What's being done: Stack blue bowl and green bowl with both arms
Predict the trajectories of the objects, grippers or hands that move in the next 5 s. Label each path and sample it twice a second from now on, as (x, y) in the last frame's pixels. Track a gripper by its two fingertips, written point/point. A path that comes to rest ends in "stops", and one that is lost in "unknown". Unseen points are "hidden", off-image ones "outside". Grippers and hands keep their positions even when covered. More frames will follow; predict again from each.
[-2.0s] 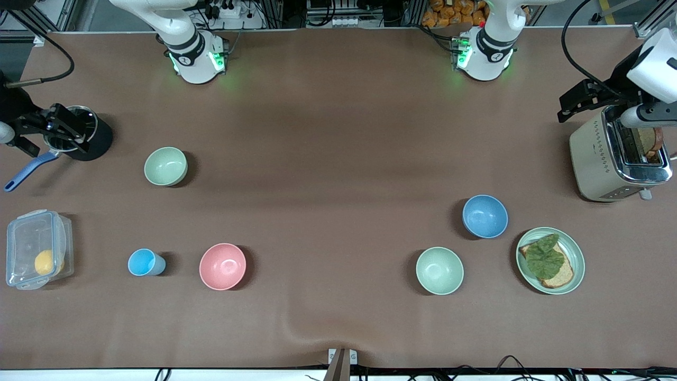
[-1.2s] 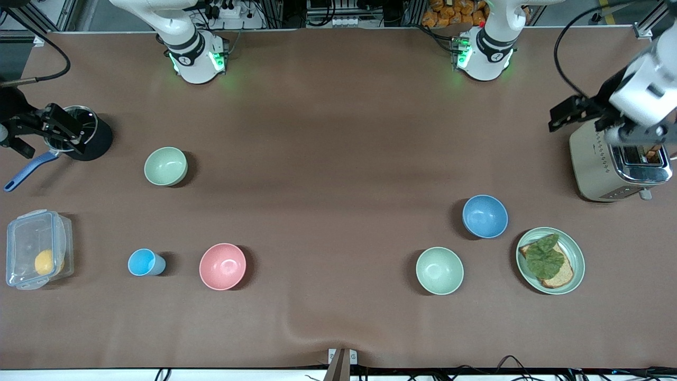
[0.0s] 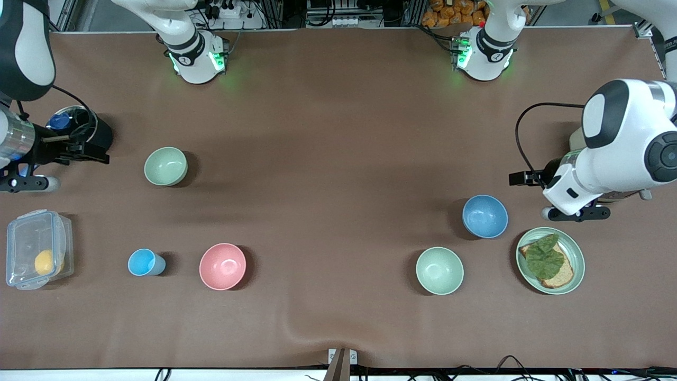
green bowl: (166, 167) (166, 167) (166, 167) (166, 167) (166, 167) (170, 166) (183, 163) (195, 160) (231, 159) (275, 158) (314, 158)
blue bowl: (484, 216) (484, 216) (484, 216) (484, 216) (484, 216) (487, 218) (494, 222) (502, 226) (492, 219) (477, 208) (458, 197)
robot's left gripper: (513, 182)/(547, 181) (503, 202)/(535, 200) (496, 214)/(526, 212) (486, 219)/(514, 216) (488, 218)/(514, 214) (492, 217)/(503, 215) (505, 222)/(507, 222) (519, 222)/(521, 221) (517, 211)/(518, 210) (490, 192)/(491, 191) (476, 190)/(477, 189)
robot's right gripper: (70, 161)/(107, 160) (95, 158)/(128, 157) (110, 152)/(140, 152) (121, 158)/(148, 159) (128, 163)/(145, 164) (139, 164)/(149, 165) (152, 163)/(153, 163) (172, 159)/(173, 159) (229, 152)/(230, 152) (276, 150)/(277, 150) (298, 151)/(299, 152)

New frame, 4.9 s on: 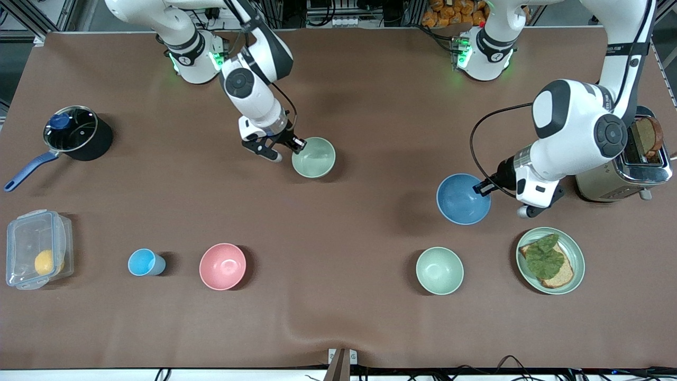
blue bowl: (463, 199) (425, 187) (393, 174) (370, 163) (351, 155) (334, 156) (327, 164) (322, 170) stops
robot's left gripper: (476, 190)/(478, 189) (445, 183)/(447, 182) (404, 166)/(406, 165) (384, 153)/(386, 152) (365, 147)/(367, 145) (346, 146)/(348, 145) (341, 157)/(343, 156) (335, 160)/(336, 159) (323, 162)/(339, 151) (339, 172)/(361, 155) (401, 190)/(425, 169)
robot's right gripper: (296, 151)/(297, 151) (302, 153)/(303, 153) (302, 157)/(306, 159) (279, 156)/(294, 171) (275, 163)/(285, 186) (287, 165)/(292, 189) (289, 166)/(294, 189) (289, 166)/(294, 190) (289, 166)/(294, 190) (277, 167)/(285, 190) (234, 159)/(247, 180)

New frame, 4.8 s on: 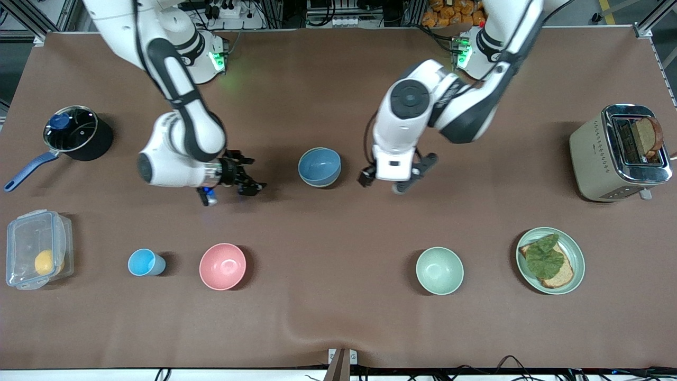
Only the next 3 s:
robot's left gripper: (369, 183)/(392, 162) (453, 198)/(481, 177) (494, 193)/(527, 177) (524, 172)/(563, 162) (539, 150)/(581, 144) (552, 142)/(594, 138) (555, 134)/(599, 132)
robot's right gripper: (253, 162)/(265, 184) (204, 154)/(220, 173) (154, 149)/(179, 163) (117, 149)/(147, 161) (90, 134)/(123, 146) (60, 140)/(93, 154) (59, 138)/(94, 150)

